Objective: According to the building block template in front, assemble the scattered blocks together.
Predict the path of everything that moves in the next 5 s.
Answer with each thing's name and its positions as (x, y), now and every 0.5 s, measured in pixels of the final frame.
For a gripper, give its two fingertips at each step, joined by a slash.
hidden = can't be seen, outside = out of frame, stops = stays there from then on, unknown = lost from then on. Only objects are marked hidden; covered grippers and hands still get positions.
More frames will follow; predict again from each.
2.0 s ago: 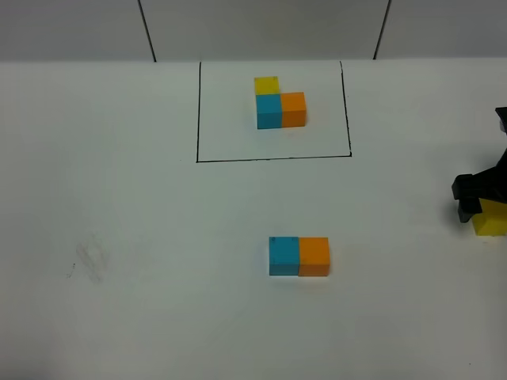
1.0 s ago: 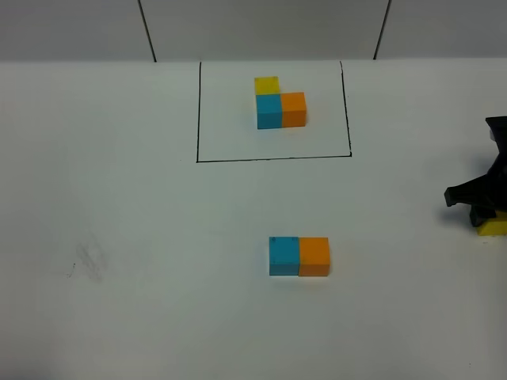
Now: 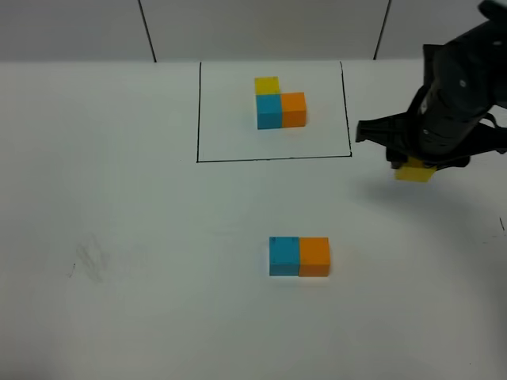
yellow cube: (415, 163) (338, 179) (299, 188) (289, 203) (288, 210) (289, 215) (289, 220) (288, 223) (287, 227) stops
black gripper: (397, 165)/(435, 168) (320, 184)/(356, 184) (280, 195)/(316, 194) (272, 210)/(306, 209) (271, 217)/(305, 217) (272, 221)/(306, 221) (273, 227)/(306, 227) (271, 231)/(304, 231) (270, 234)/(303, 234) stops

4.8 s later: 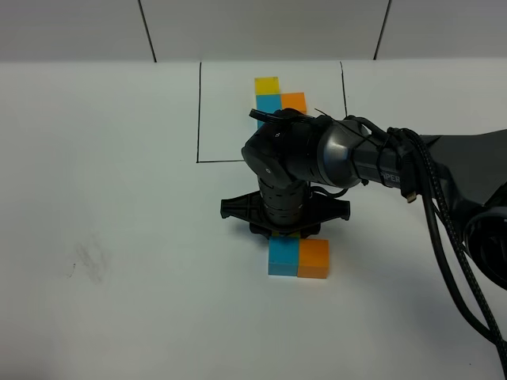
black gripper: (269, 235)/(303, 236) (266, 237)/(300, 239) (265, 236)/(299, 237) (256, 226)/(320, 224) outside outside outside outside outside outside outside

